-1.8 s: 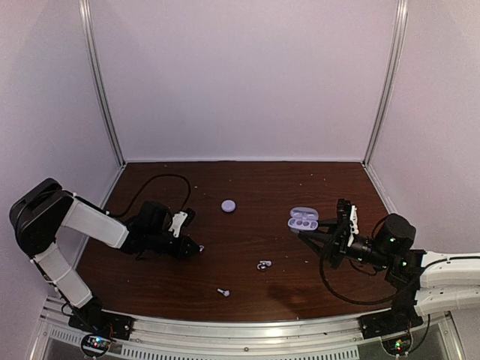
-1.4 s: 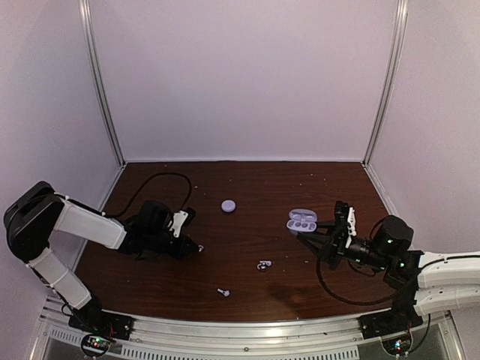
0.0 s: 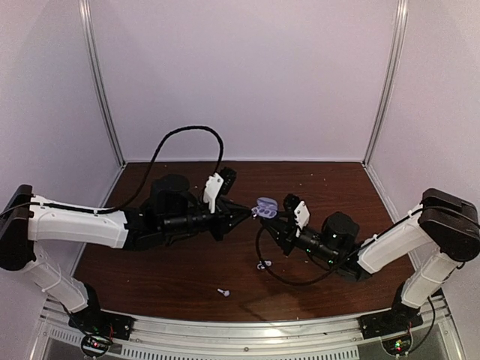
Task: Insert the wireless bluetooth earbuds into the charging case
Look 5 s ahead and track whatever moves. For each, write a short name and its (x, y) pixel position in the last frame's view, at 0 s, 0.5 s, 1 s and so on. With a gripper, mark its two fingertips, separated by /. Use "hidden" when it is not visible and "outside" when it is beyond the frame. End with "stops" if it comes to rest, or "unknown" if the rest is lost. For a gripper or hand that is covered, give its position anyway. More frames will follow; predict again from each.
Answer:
lavender open charging case: (265, 209) (267, 210) (277, 208) (284, 207) (286, 205) (286, 205) (287, 204) (287, 204) (287, 204) (284, 209) (275, 224)
shiny clip earbud: (254, 214) (221, 245) (199, 249) (185, 252) (185, 252) (185, 252) (186, 252) (187, 252) (189, 249) (195, 228) (211, 212)
robot's left gripper: (248, 210)/(249, 211) (252, 206)/(253, 207) (188, 218)/(196, 219) (172, 250)/(181, 249) (171, 258)/(179, 254) (177, 257)/(182, 252) (181, 255)/(183, 251) (183, 254)/(184, 251) (184, 251)/(185, 250) (189, 228)/(189, 227) (204, 208)/(205, 208)
robot's right gripper: (262, 220)/(268, 214) (262, 220)/(268, 214) (277, 215)/(284, 210) (279, 219)/(286, 213) (281, 218)/(287, 212) (281, 217)/(288, 211) (282, 216)/(288, 211) (282, 216)/(289, 210) (282, 216)/(289, 211) (281, 219)/(287, 213) (274, 236)/(277, 228)

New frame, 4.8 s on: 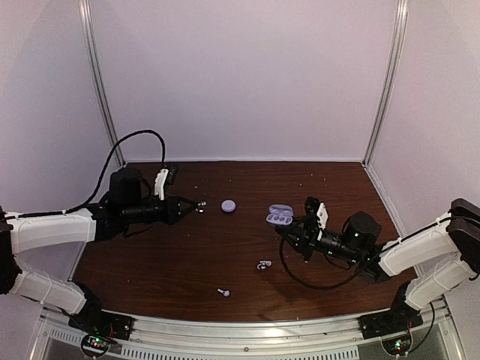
lavender open charging case: (280, 215) (268, 239) (266, 242) (263, 245) (263, 249) (263, 252) (263, 250) (263, 248) (263, 239) (269, 233) (271, 225)
shiny clip earbud: (201, 206) (227, 221) (239, 232) (251, 243) (256, 250) (256, 252) (257, 250) (257, 248) (258, 242) (262, 236) (263, 228)
robot's left gripper: (197, 205)/(197, 205) (223, 217)/(223, 217) (244, 234)/(244, 235) (252, 241)/(252, 241) (255, 243)/(255, 243) (257, 246)/(257, 246) (257, 242)/(257, 244) (256, 236)/(258, 244) (244, 214)/(250, 230) (231, 202)/(242, 228) (247, 210)/(253, 233)
robot's right gripper: (277, 228)/(281, 221) (269, 251)/(269, 244) (266, 259)/(265, 252) (265, 259)/(264, 252) (265, 258)/(263, 252) (265, 260)/(263, 255) (265, 256)/(263, 251) (265, 256)/(263, 250) (267, 251)/(265, 244) (271, 245)/(270, 237) (271, 239)/(270, 230)

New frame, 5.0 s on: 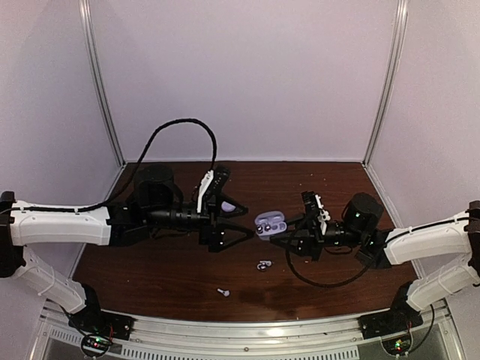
robot's left gripper: (247, 210)/(253, 233) (251, 208)/(259, 228) (252, 207)/(262, 226) (253, 209)/(263, 229) (252, 208)/(263, 232) (250, 207)/(259, 233) (256, 202)/(267, 226) (255, 204)/(267, 227) (256, 203)/(266, 229) (256, 200)/(264, 232) (254, 208)/(258, 242)

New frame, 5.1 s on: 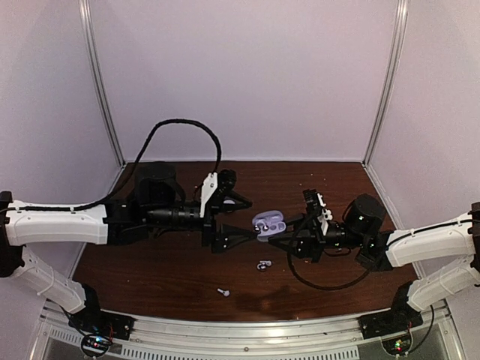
lavender open charging case: (269, 225) (266, 231) (265, 232) (265, 232) (265, 233) (265, 235) (266, 232) (275, 230) (295, 220) (299, 222) (300, 221)
shiny clip earbud: (262, 228) (259, 234) (258, 235) (258, 234) (258, 235) (259, 238) (259, 237) (269, 235) (287, 223) (291, 225) (292, 224)
robot's left gripper: (251, 205)/(256, 235) (247, 213)/(247, 230) (253, 224)/(254, 237) (255, 228)/(255, 238) (255, 234)/(255, 236) (258, 240)/(258, 241) (256, 231)/(257, 245) (236, 213)/(241, 231) (245, 254)/(250, 269) (253, 265)/(254, 282) (259, 255)/(261, 270)
robot's right gripper: (269, 240)/(268, 231) (267, 246)/(266, 236) (266, 247)/(265, 238) (265, 246)/(265, 236) (265, 247)/(265, 238) (265, 249)/(265, 240) (266, 247)/(265, 238) (276, 241)/(277, 233) (293, 233)/(296, 226) (297, 234)/(299, 227) (298, 233)/(300, 226)

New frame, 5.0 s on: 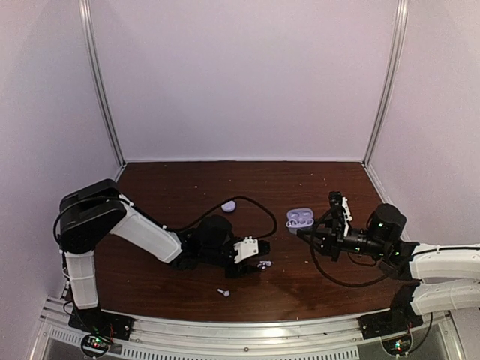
shiny clip earbud: (262, 266) (262, 266) (260, 265) (251, 263) (249, 263) (238, 263) (234, 261) (227, 250) stops
lavender stem earbud: (266, 263) (266, 262) (265, 262) (256, 261) (254, 262) (243, 261) (241, 262) (240, 256) stops
robot's left gripper: (259, 255)/(261, 270) (266, 261)/(266, 273) (261, 262)/(261, 270) (248, 259)/(250, 269) (248, 262)/(249, 269) (235, 259)/(239, 269) (232, 260)/(235, 267) (222, 248)/(226, 254) (225, 252)/(229, 261) (223, 250)/(228, 259) (230, 247)/(235, 256)

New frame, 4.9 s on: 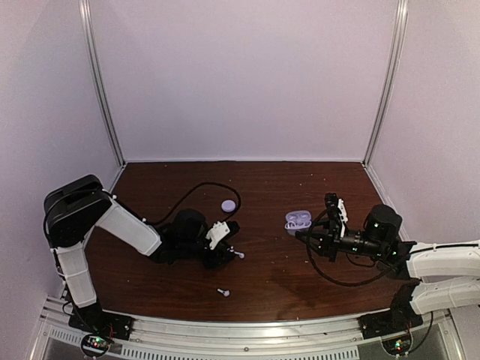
lavender open charging case: (298, 223) (295, 222) (291, 220) (290, 211) (277, 211) (271, 211) (266, 214) stops
shiny clip earbud: (290, 226) (287, 225) (284, 223) (284, 215) (272, 214) (266, 212) stops
shiny clip earbud: (229, 250) (229, 250) (229, 250) (224, 244) (253, 225) (263, 219) (266, 217) stops
robot's left gripper: (229, 247)/(234, 257) (227, 248)/(231, 255) (227, 249)/(230, 254) (222, 245)/(225, 250) (250, 225)/(253, 231) (261, 219)/(265, 225) (263, 218)/(267, 224) (265, 217)/(269, 222) (265, 217)/(270, 224) stops
robot's right gripper: (297, 234)/(299, 228) (294, 234)/(296, 228) (289, 232)/(293, 225) (287, 223)/(292, 216) (275, 223)/(281, 216) (269, 220)/(276, 212) (263, 226)/(270, 218) stops

